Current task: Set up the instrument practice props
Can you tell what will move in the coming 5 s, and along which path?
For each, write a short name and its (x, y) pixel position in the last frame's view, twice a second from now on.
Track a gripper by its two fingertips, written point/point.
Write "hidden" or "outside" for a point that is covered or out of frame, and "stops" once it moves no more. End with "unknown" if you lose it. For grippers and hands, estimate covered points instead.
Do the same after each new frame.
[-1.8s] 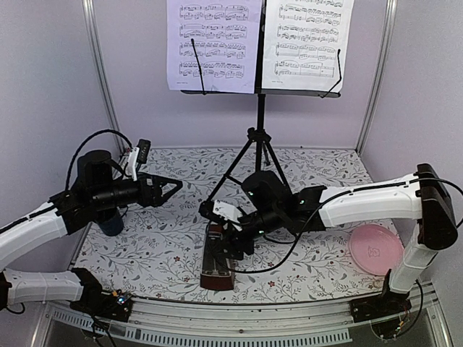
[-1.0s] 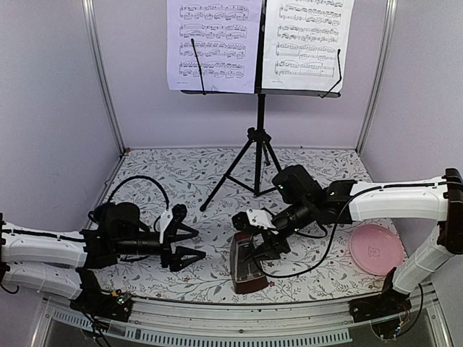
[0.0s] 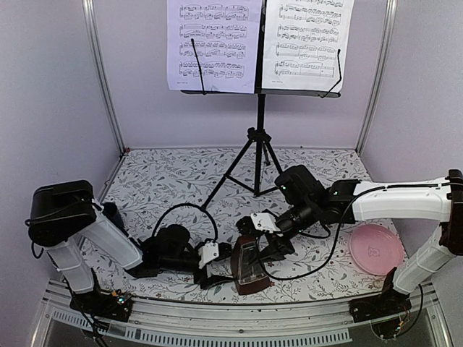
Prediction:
brown wooden metronome: (250, 265) (254, 266) (252, 263) (241, 241) (224, 231) (222, 232) (222, 232) (222, 232) (222, 232) (221, 227) (216, 202)
clear plastic metronome cover: (250, 263) (253, 263) (251, 260) (240, 233) (219, 224) (215, 226) (215, 226) (215, 226) (215, 226) (214, 221) (208, 197)
robot's left gripper: (230, 254)/(233, 280) (234, 262)/(235, 276) (233, 261)/(234, 279) (206, 225)/(219, 246) (175, 196)/(198, 213) (173, 203)/(196, 218) (191, 210)/(213, 225) (206, 211)/(230, 225) (216, 211)/(235, 221) (218, 209)/(237, 219) (212, 178)/(232, 191)
robot's right gripper: (249, 262)/(242, 242) (252, 263)/(244, 242) (251, 262)/(244, 241) (235, 230)/(240, 213) (215, 216)/(230, 205) (203, 205)/(228, 189) (241, 197)/(266, 185) (261, 224)/(285, 214) (254, 236)/(275, 225) (251, 234)/(269, 222) (242, 240)/(255, 222)

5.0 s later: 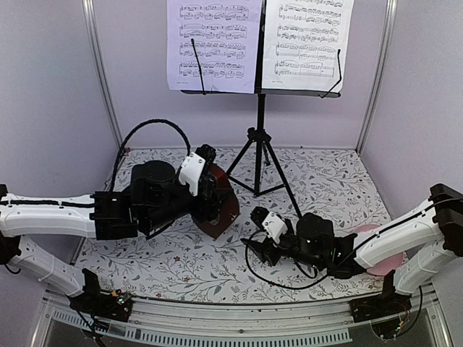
brown wooden metronome: (216, 202) (212, 176) (214, 177) (212, 175) (207, 173) (206, 175) (206, 176) (206, 175) (204, 171) stops
clear plastic metronome cover: (208, 197) (202, 169) (204, 169) (202, 168) (198, 167) (198, 169) (198, 169) (198, 168) (195, 164) stops
robot's left gripper: (212, 178)/(232, 191) (212, 148)/(235, 166) (219, 148)/(244, 167) (210, 144)/(236, 162) (206, 144)/(232, 161) (205, 147)/(231, 164) (205, 147)/(231, 163) (204, 146)/(230, 162) (202, 142)/(227, 159) (200, 141)/(226, 157) (199, 140)/(226, 156)
robot's right gripper: (242, 240)/(255, 222) (245, 212)/(257, 199) (236, 208)/(242, 200) (231, 203)/(235, 196) (229, 201)/(233, 195) (225, 200)/(229, 194) (227, 198)/(232, 190) (227, 199)/(233, 191) (225, 196)/(231, 188) (226, 193)/(228, 190) (227, 192)/(227, 192)

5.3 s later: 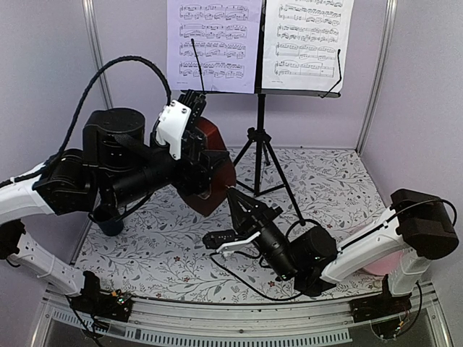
brown wooden metronome: (206, 168) (212, 166) (216, 166) (215, 188) (220, 215) (233, 228) (237, 228) stops
clear plastic metronome cover: (196, 162) (200, 161) (204, 163) (205, 184) (212, 212) (225, 223) stops
robot's left gripper: (201, 139)/(227, 155) (207, 135)/(233, 153) (209, 135)/(234, 154) (208, 161)/(229, 177) (217, 199)/(232, 213) (237, 207)/(249, 221) (231, 194)/(248, 216) (229, 199)/(240, 215) (230, 200)/(238, 212) (225, 203)/(232, 214) (224, 204)/(231, 215)
robot's right gripper: (229, 190)/(229, 190) (239, 184)/(239, 184) (240, 184)/(240, 184) (225, 215)/(251, 177) (246, 201)/(268, 178) (251, 195)/(271, 186) (241, 196)/(261, 190) (237, 196)/(258, 194) (238, 196)/(257, 196) (233, 199)/(252, 199) (233, 200)/(249, 199)

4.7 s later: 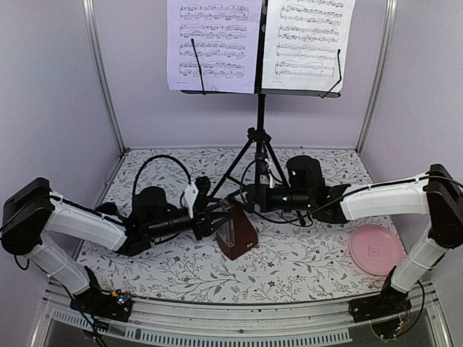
brown wooden metronome: (236, 229) (238, 227) (240, 226) (241, 228) (241, 228) (241, 228) (241, 228) (234, 223) (229, 218) stops
clear plastic metronome cover: (225, 224) (227, 222) (216, 219) (191, 217) (169, 222) (163, 226) stops
robot's left gripper: (224, 203)/(231, 214) (224, 204)/(231, 215) (220, 203)/(227, 215) (190, 203)/(200, 208) (164, 208)/(175, 209) (160, 215)/(175, 215) (175, 209)/(187, 211) (194, 218)/(204, 222) (197, 221)/(206, 225) (200, 219)/(209, 224) (201, 218)/(210, 223)
robot's right gripper: (232, 200)/(249, 199) (234, 201)/(249, 199) (244, 191)/(259, 190) (241, 196)/(256, 191) (246, 195)/(262, 187) (263, 224)/(279, 219) (264, 238)/(275, 237) (250, 227)/(259, 226) (242, 213)/(256, 211) (227, 206)/(246, 199) (223, 208)/(243, 203)

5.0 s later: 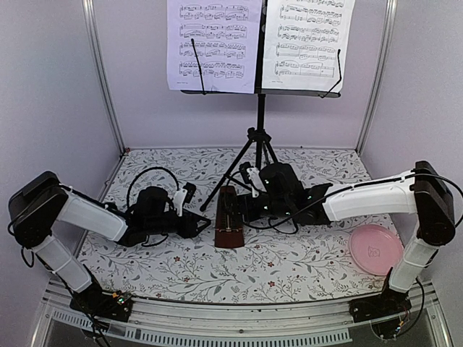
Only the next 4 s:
robot's left gripper: (201, 218)/(210, 223) (202, 217)/(211, 221) (201, 217)/(211, 221) (201, 216)/(211, 221) (200, 216)/(210, 220) (199, 216)/(209, 220) (176, 194)/(187, 197) (147, 153)/(165, 152) (143, 159)/(164, 156)
robot's right gripper: (223, 208)/(243, 203) (231, 208)/(240, 206) (228, 214)/(248, 209) (218, 210)/(242, 204) (229, 204)/(252, 200) (259, 205)/(282, 203) (286, 179)/(309, 179) (313, 150)/(333, 151) (327, 138)/(342, 144)

